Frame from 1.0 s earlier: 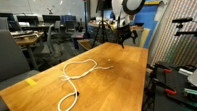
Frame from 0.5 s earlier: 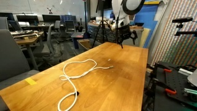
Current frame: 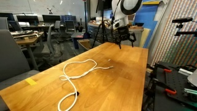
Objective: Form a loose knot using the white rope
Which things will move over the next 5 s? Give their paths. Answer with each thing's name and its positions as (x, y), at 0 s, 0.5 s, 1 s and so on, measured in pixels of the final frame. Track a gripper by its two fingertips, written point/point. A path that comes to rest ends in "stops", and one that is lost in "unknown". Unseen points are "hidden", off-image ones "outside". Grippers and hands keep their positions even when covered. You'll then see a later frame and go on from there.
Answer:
white rope: (78, 79) (78, 79) (78, 79) (78, 79) (78, 79) (78, 79) (78, 79) (78, 79) (78, 79) (78, 79) (85, 75)
gripper: (121, 49)/(132, 47) (121, 50)/(131, 49) (123, 52)/(133, 50) (123, 57)/(134, 54) (117, 55)/(127, 54) (116, 53)/(126, 53) (110, 57)/(118, 60) (106, 64)/(112, 69) (107, 66)/(109, 68) (109, 69)/(109, 69) (115, 58)/(115, 58)

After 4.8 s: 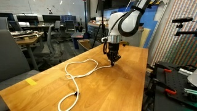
white rope: (80, 78) (94, 71) (106, 58) (109, 53) (110, 56) (109, 58) stops
gripper: (112, 66)/(112, 66) (120, 44)/(120, 44) (130, 22)/(130, 23) (132, 6)/(132, 6) (125, 25)/(126, 25) (121, 45)/(126, 48) (129, 47)/(137, 49) (131, 50)/(139, 51) (130, 57)/(135, 59) (129, 57)/(130, 59) (130, 54)/(130, 56)

